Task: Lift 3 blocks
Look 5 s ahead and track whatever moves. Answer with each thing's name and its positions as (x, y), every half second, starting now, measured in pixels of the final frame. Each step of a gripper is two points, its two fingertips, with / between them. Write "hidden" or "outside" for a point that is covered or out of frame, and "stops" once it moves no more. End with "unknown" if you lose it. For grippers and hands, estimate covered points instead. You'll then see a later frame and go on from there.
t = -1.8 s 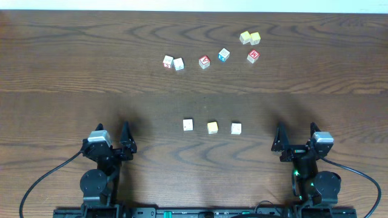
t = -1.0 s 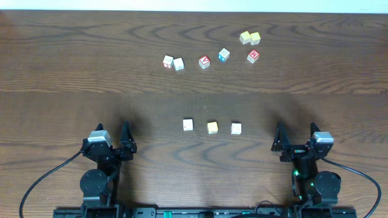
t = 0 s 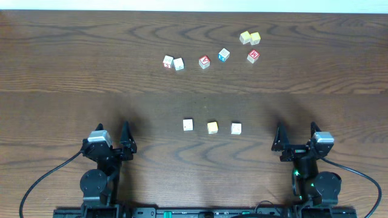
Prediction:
white block: (236, 128) (236, 128) (236, 128) (236, 128) (236, 128) (236, 128) (236, 128) (236, 128) (236, 128) (230, 129) (227, 130)
robot's left gripper: (103, 125)/(126, 123) (125, 116)/(144, 124) (111, 113)/(135, 114) (130, 129)/(152, 125) (157, 131)/(179, 133) (169, 128)/(174, 127) (163, 124)/(164, 124) (172, 129)/(173, 129) (178, 128)/(179, 127) (184, 128)/(185, 128) (187, 129)/(188, 128)
robot's right gripper: (280, 123)/(311, 123) (275, 126)/(297, 116) (284, 112)/(314, 109) (256, 105)/(279, 101) (241, 126)/(265, 128) (245, 126)/(253, 127) (249, 128)/(249, 128) (244, 128)/(244, 128) (243, 128)/(243, 128) (234, 125)/(234, 125) (226, 121)/(226, 121)

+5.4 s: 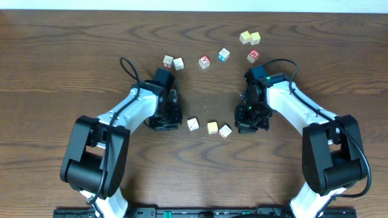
white block with a red mark: (193, 124) (193, 124) (193, 124) (193, 124) (193, 124) (198, 131) (198, 131) (198, 131) (201, 131) stops
robot's left gripper: (175, 127)/(176, 127) (176, 128)/(176, 128) (175, 129)/(176, 129) (179, 126)/(180, 126) (184, 117)/(185, 117) (197, 124)/(197, 124) (181, 122)/(182, 122) (185, 133)/(185, 133) (194, 131)/(195, 131) (195, 131)/(195, 130) (193, 141)/(194, 141)
robot's right gripper: (240, 132)/(240, 132) (227, 138)/(227, 138) (220, 134)/(220, 134) (229, 130)/(229, 130) (240, 122)/(240, 122) stops

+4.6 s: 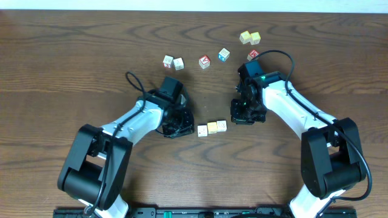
robot's left gripper: (192, 131)/(193, 131) (198, 146)/(199, 146) (204, 146)/(205, 145) (202, 141)/(203, 141) (204, 138)/(205, 138) (204, 136)/(205, 136) (206, 137)/(206, 137) (188, 130)/(189, 130) (190, 129)/(191, 129) (192, 128)/(193, 128) (193, 127)/(194, 127)
robot's right gripper: (237, 122)/(237, 122) (237, 122)/(237, 122) (237, 122)/(237, 122) (237, 122)/(237, 122) (237, 122)/(237, 122) (237, 122)/(237, 122) (237, 122)/(237, 122) (237, 123)/(237, 123) (231, 126)/(231, 126) (226, 126)/(226, 126) (226, 126)/(226, 126)

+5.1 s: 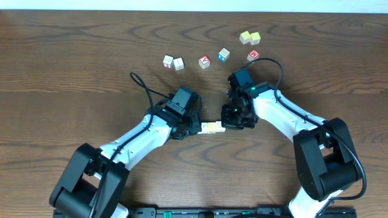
robot's left gripper: (194, 128)/(195, 127) (185, 127)/(188, 126) (157, 128)/(175, 120) (157, 128)/(175, 120) (157, 128)/(175, 120) (157, 128)/(175, 120) (158, 129)/(176, 121) (153, 124)/(157, 122) (177, 120)/(177, 120) (181, 130)/(182, 130) (180, 128)/(181, 127)
robot's right gripper: (226, 126)/(226, 126) (231, 128)/(236, 129) (235, 122)/(261, 128) (235, 122)/(261, 128) (235, 122)/(261, 128) (239, 124)/(265, 126) (240, 113)/(266, 111) (252, 109)/(262, 112) (247, 116)/(247, 116) (235, 121)/(235, 121) (232, 123)/(232, 123)

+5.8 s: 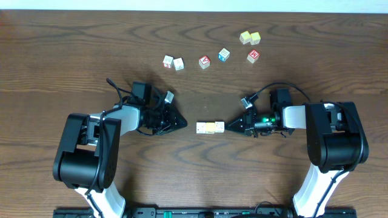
robot's left gripper: (185, 125)/(186, 124) (188, 123)/(189, 122) (193, 125)/(193, 124) (195, 127)/(195, 126) stops

